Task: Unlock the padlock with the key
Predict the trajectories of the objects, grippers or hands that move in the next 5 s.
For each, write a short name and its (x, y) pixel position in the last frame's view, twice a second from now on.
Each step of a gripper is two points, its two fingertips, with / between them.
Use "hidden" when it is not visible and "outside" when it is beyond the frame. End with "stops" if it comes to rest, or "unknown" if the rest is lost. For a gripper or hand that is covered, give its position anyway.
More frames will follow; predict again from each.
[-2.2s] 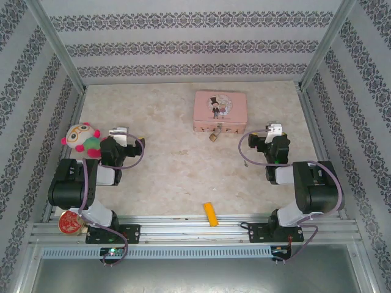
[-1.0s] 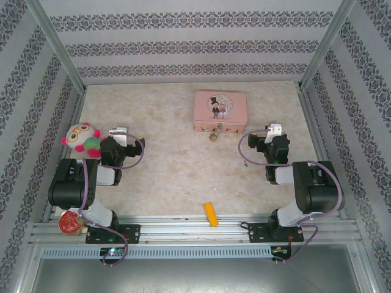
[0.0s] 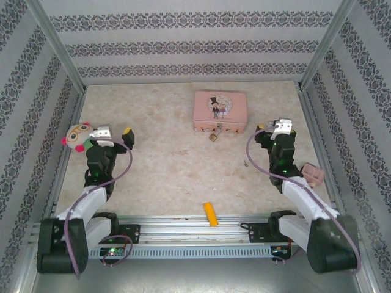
robot's left gripper: (105, 129)/(127, 128) (112, 130)/(132, 128) (120, 135)/(138, 131) stops
robot's right gripper: (263, 126)/(283, 129) (257, 151)/(270, 155) (249, 160)/(260, 164) (245, 162)/(254, 165) (244, 163)/(253, 166) (248, 168)/(256, 171) (245, 161)/(254, 165) (244, 160)/(252, 164) (245, 164)/(253, 167) (248, 167)/(253, 169) (249, 167)/(252, 169)

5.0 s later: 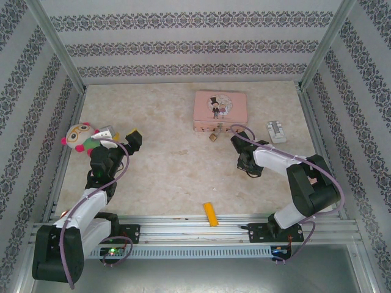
robot's left gripper: (118, 133)/(136, 130) (118, 135)/(136, 131) (119, 134)/(137, 130) (127, 136)/(144, 133) (130, 136)/(147, 133) (131, 138)/(149, 135) (131, 137)/(148, 135) (130, 137)/(148, 134) (130, 134)/(148, 131) (134, 132)/(150, 129) (140, 132)/(154, 130)
robot's right gripper: (249, 167)/(252, 169) (250, 167)/(250, 167) (249, 159)/(252, 160) (251, 165)/(262, 172) (249, 166)/(257, 172) (250, 165)/(256, 169) (250, 166)/(254, 170) (250, 167)/(252, 168) (246, 168)/(246, 168) (234, 160)/(234, 160) (217, 155)/(217, 155)

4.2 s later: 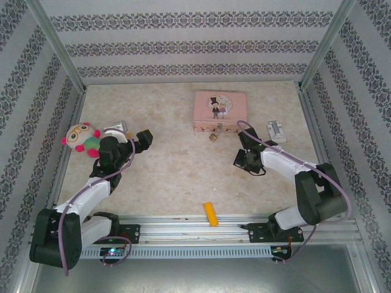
small silver key: hidden hidden (203, 146) (201, 146) (199, 146) (198, 146) (197, 146) (197, 146) (197, 145) (194, 145) (193, 149)
robot's left gripper: (132, 134)/(149, 130) (134, 131)/(150, 129) (150, 130)/(161, 130) (183, 141)/(188, 144) (194, 143)/(197, 144) (195, 144)/(197, 144) (195, 143)/(197, 144) (195, 142)/(196, 143) (196, 141)/(196, 141) (192, 138)/(192, 138) (193, 146)/(193, 146)
robot's right gripper: (242, 166)/(242, 166) (225, 156)/(225, 156) (212, 150)/(212, 150) (204, 150)/(204, 150) (201, 149)/(201, 149) (200, 148)/(200, 148) (200, 148)/(200, 148) (200, 148)/(200, 148) (199, 148)/(200, 148) (207, 150)/(212, 148) (206, 151)/(210, 148)

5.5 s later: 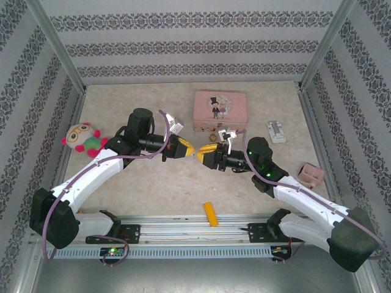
small silver key: (193, 155) (192, 154) hidden hidden hidden (242, 152) (246, 155) (250, 159) (250, 159) (248, 159) (238, 162)
pink tin box: (220, 112) (220, 112) (220, 112) (220, 112) (220, 112) (220, 112) (220, 112) (220, 112) (220, 112) (217, 113) (209, 122)
robot's left gripper: (193, 150)/(193, 150) (194, 151)/(194, 151) (194, 150)/(194, 150) (194, 143)/(195, 146) (184, 125)/(196, 135) (202, 129)/(218, 136) (207, 136)/(218, 142) (210, 133)/(219, 138) (212, 134)/(217, 137) (211, 136)/(215, 137) (193, 146)/(198, 146)
robot's right gripper: (197, 155)/(200, 151) (193, 156)/(194, 153) (192, 155)/(193, 153) (193, 153)/(193, 153) (215, 148)/(215, 148) (243, 157)/(244, 157) (250, 162)/(250, 162) (250, 162)/(251, 163) (250, 163)/(250, 163) (250, 162)/(250, 162) (239, 165)/(239, 165)

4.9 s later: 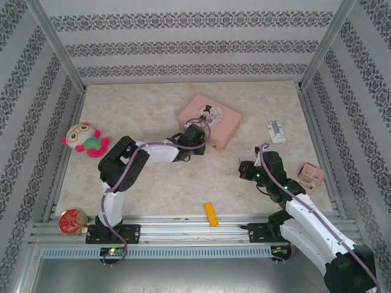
small silver key: (239, 161) (234, 165) (229, 170) (219, 171) (212, 167) (210, 163) stops
robot's left gripper: (196, 145)/(201, 145) (176, 156)/(181, 155) (202, 154)/(207, 153) (203, 155)/(208, 154) stops
robot's right gripper: (240, 165)/(241, 165) (236, 164)/(236, 164) (234, 170)/(235, 170) (218, 175)/(218, 175) (212, 168)/(213, 168) (211, 167)/(211, 167) stops

